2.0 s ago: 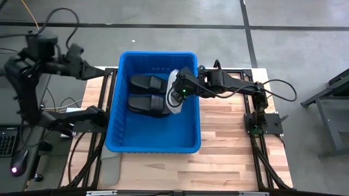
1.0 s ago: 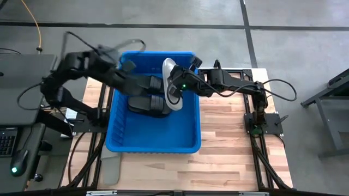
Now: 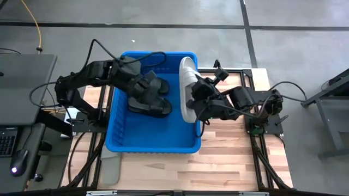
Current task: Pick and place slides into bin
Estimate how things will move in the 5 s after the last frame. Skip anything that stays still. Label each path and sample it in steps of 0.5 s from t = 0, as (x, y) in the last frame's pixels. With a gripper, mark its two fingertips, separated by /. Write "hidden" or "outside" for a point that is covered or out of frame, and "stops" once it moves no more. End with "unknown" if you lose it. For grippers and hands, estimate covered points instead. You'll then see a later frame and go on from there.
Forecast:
white slide sandal: (189, 90) (186, 97) (184, 104) (179, 110) (170, 117) (162, 124) (160, 130) (162, 133) (161, 134) (160, 134) (165, 131)
robot's left gripper: (164, 106)/(167, 106) (172, 108)/(179, 109) (177, 108)/(183, 109) (178, 110)/(179, 110) (162, 118)/(163, 119) (148, 129)/(149, 131) (153, 133)/(153, 136) (155, 136)/(154, 139) (154, 137)/(153, 140) (153, 137)/(153, 140) (157, 130)/(157, 136)
robot's right gripper: (195, 75)/(195, 75) (188, 85)/(188, 85) (186, 89)/(186, 89) (185, 95)/(186, 94) (196, 101)/(202, 91) (200, 107)/(204, 98) (193, 116)/(193, 107) (180, 118)/(180, 109) (171, 122)/(170, 113) (169, 118)/(169, 114) (176, 112)/(177, 112)

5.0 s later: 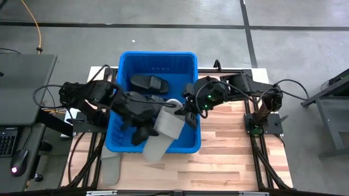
white slide sandal: (165, 131) (173, 114) (160, 99) (155, 107) (151, 116) (148, 124) (148, 129) (148, 133) (151, 134) (153, 135) (154, 134)
robot's left gripper: (157, 130)/(157, 136) (143, 108)/(142, 114) (124, 105)/(121, 108) (106, 94)/(101, 97) (102, 92)/(97, 96) (101, 93)/(96, 97) (101, 93)/(96, 97) (99, 95)/(94, 99) (99, 95)/(94, 99) (99, 95)/(94, 99) (98, 102)/(92, 105)
robot's right gripper: (176, 112)/(177, 112) (183, 106)/(183, 106) (175, 94)/(175, 94) (159, 109)/(159, 109) (156, 114)/(156, 114) (156, 118)/(156, 118) (156, 125)/(156, 125) (161, 129)/(162, 130) (159, 129)/(167, 129) (166, 129)/(174, 129) (164, 128)/(172, 127)

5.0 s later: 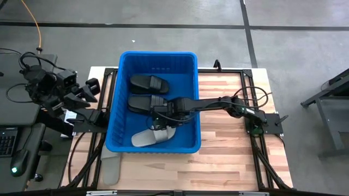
robot's left gripper: (98, 102)/(92, 105) (110, 106)/(105, 110) (128, 111)/(125, 115) (121, 125)/(120, 131) (115, 155)/(115, 161) (113, 167)/(114, 172) (100, 171)/(101, 176) (105, 162)/(106, 166) (102, 152)/(105, 159) (109, 154)/(112, 159) (109, 152)/(110, 154)
robot's right gripper: (164, 128)/(172, 127) (161, 131)/(167, 126) (164, 130)/(168, 122) (175, 129)/(180, 120) (197, 130)/(200, 119) (211, 147)/(209, 134) (215, 150)/(208, 139) (216, 146)/(209, 137) (217, 147)/(210, 138) (225, 158)/(216, 150) (221, 154)/(213, 145)

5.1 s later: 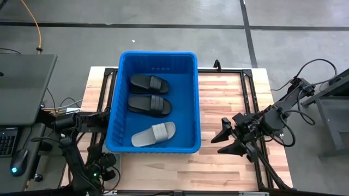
white slide sandal: (111, 164) (113, 174) (115, 183) (119, 191) (132, 192) (144, 187) (150, 175) (155, 162) (158, 153) (160, 149) (160, 149)
robot's left gripper: (108, 154)/(108, 155) (108, 162)/(108, 162) (106, 176)/(106, 176) (112, 186)/(112, 187) (122, 187)/(122, 187) (135, 183)/(135, 183) (142, 163)/(142, 164) (152, 149)/(152, 149) (156, 140)/(156, 140) (157, 138)/(157, 138) (160, 138)/(160, 139)
robot's right gripper: (219, 152)/(212, 144) (215, 148)/(210, 140) (212, 144)/(208, 135) (211, 140)/(207, 131) (211, 139)/(207, 130) (209, 133)/(206, 128) (195, 142)/(195, 140) (191, 136)/(194, 139) (183, 130)/(187, 135) (173, 128)/(176, 133) (174, 130)/(174, 130)

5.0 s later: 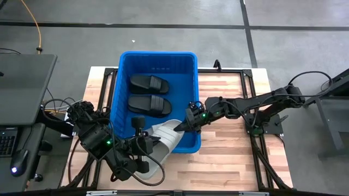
white slide sandal: (154, 134) (154, 134) (154, 134) (154, 134) (154, 134) (154, 134) (154, 134) (149, 136) (147, 136) stops
white slide sandal: (160, 149) (167, 134) (175, 108) (166, 113) (157, 118) (148, 125) (150, 123) (149, 127) (147, 129) stops
robot's left gripper: (160, 138)/(160, 139) (151, 124)/(154, 135) (136, 101)/(142, 118) (118, 94)/(123, 104) (107, 75)/(111, 85) (104, 71)/(105, 80) (105, 73)/(105, 84) stops
robot's right gripper: (174, 130)/(174, 130) (183, 121)/(183, 121) (194, 102)/(194, 102) (187, 98)/(187, 98) (165, 103)/(165, 103) (158, 120)/(158, 120) (161, 118)/(161, 118) (161, 122)/(161, 122) (154, 120)/(154, 121) (161, 130)/(161, 130) (160, 128)/(164, 128)

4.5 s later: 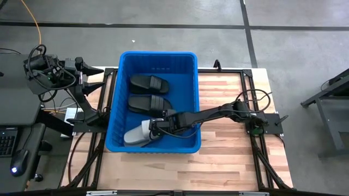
robot's left gripper: (105, 72)/(105, 84) (105, 73)/(105, 85) (105, 73)/(105, 85) (105, 73)/(105, 85) (105, 76)/(105, 88) (111, 93)/(106, 105) (107, 106)/(96, 116) (98, 115)/(83, 125) (100, 112)/(85, 120) (111, 120)/(100, 128) (81, 138)/(64, 143)
robot's right gripper: (161, 130)/(161, 130) (160, 128)/(164, 128) (160, 125)/(170, 125) (160, 120)/(170, 117) (144, 114)/(152, 108) (131, 111)/(134, 103) (145, 114)/(142, 106) (200, 117)/(190, 108) (220, 117)/(208, 107) (228, 129)/(214, 120) (240, 139)/(226, 129)

